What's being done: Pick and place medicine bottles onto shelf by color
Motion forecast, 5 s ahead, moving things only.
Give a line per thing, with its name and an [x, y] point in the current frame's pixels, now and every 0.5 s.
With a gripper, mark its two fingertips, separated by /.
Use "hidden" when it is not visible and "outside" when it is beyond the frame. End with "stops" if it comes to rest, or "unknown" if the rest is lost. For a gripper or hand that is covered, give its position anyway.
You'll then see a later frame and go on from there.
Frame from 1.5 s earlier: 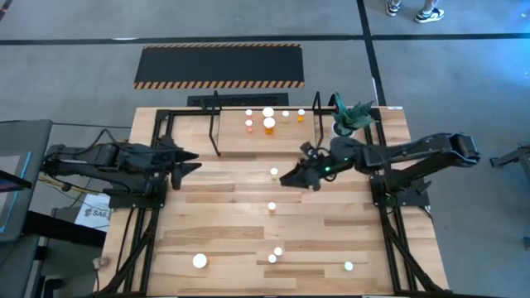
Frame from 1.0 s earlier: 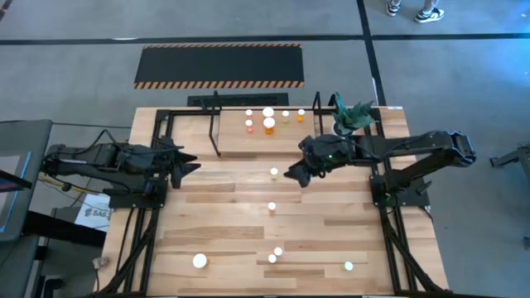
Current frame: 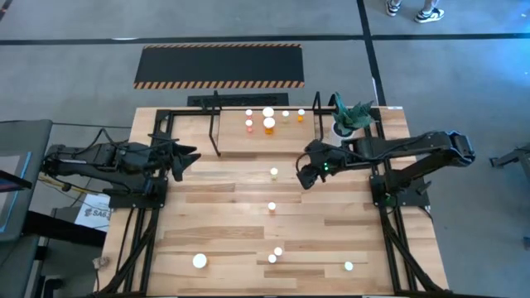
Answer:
robot's left gripper: [197, 148]/[200, 154] [193, 140]/[198, 145] [193, 140]/[198, 145] [193, 141]/[198, 146] [193, 141]/[198, 146] [193, 141]/[198, 146] [192, 140]/[197, 145] [188, 133]/[194, 137] stops
robot's right gripper: [297, 174]/[304, 168] [278, 176]/[286, 170] [269, 173]/[277, 167] [269, 173]/[277, 166] [269, 175]/[277, 168] [269, 173]/[273, 169] [271, 167]/[276, 164] [283, 143]/[288, 139] [284, 133]/[289, 130] [281, 129]/[287, 125] [280, 126]/[285, 122]

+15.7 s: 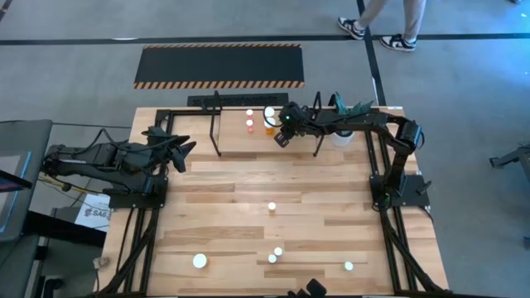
robot's left gripper: [190, 137]/[196, 142] [190, 137]/[196, 142] [190, 137]/[196, 142] [190, 137]/[196, 142] [191, 139]/[197, 144] [195, 143]/[200, 147] [207, 160]/[211, 164] stops
robot's right gripper: [281, 128]/[286, 123] [281, 128]/[286, 123] [280, 128]/[287, 121] [284, 126]/[293, 118] [303, 156]/[311, 147] [296, 194]/[300, 181] [314, 226]/[318, 213] [268, 229]/[272, 219] [266, 210]/[271, 201] [267, 209]/[271, 200] [267, 216]/[270, 204]

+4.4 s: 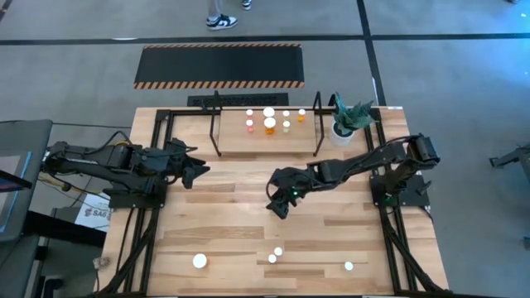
robot's right gripper: [266, 208]/[271, 200] [266, 215]/[270, 204] [265, 211]/[267, 198] [265, 212]/[268, 199] [267, 208]/[271, 197] [268, 207]/[271, 196] [267, 214]/[271, 202] [269, 215]/[272, 205] [272, 214]/[275, 203] [274, 211]/[275, 205] [274, 191]/[277, 184]

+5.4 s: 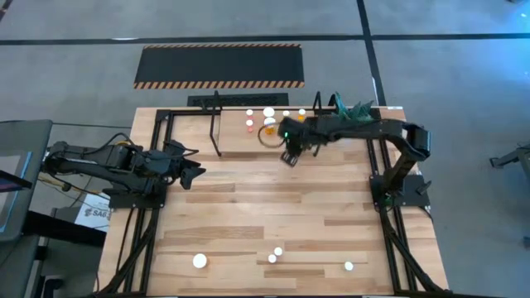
robot's left gripper: [201, 164]/[205, 169] [200, 159]/[205, 164] [200, 157]/[205, 162] [200, 160]/[205, 165] [200, 160]/[205, 164] [200, 158]/[205, 163] [199, 157]/[205, 161] stops
robot's right gripper: [288, 149]/[292, 143] [294, 126]/[299, 123] [294, 126]/[299, 123] [291, 135]/[294, 130] [294, 145]/[295, 139] [292, 143]/[293, 137] [296, 139]/[296, 133] [297, 136]/[298, 129] stops

